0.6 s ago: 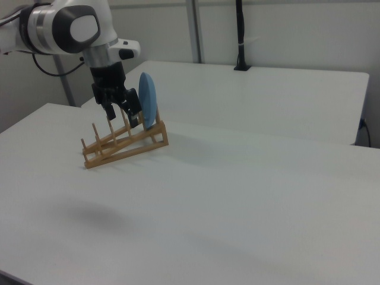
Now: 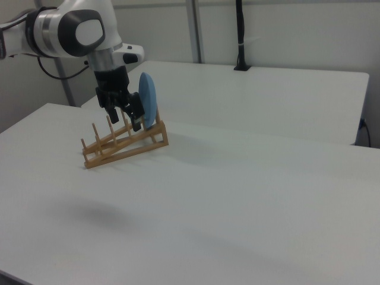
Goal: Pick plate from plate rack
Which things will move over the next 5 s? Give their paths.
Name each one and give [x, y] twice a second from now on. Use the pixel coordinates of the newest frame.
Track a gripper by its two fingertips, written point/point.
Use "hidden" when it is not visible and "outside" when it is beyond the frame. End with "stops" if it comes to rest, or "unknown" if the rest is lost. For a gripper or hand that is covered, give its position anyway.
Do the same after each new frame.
blue plate: [147, 101] [147, 101] [147, 101] [147, 101] [147, 101] [147, 97] [147, 87] [148, 71] [158, 65] [169, 89] [176, 155]
black robot gripper: [115, 123]/[137, 131] [122, 107]/[143, 112] [129, 91]/[150, 94] [135, 85]/[153, 86] [141, 89]/[155, 87] [147, 88]/[155, 88] [150, 79]/[155, 80] [151, 63]/[155, 64] [163, 61]/[167, 62] [180, 88]/[183, 90] [195, 155]/[199, 158]

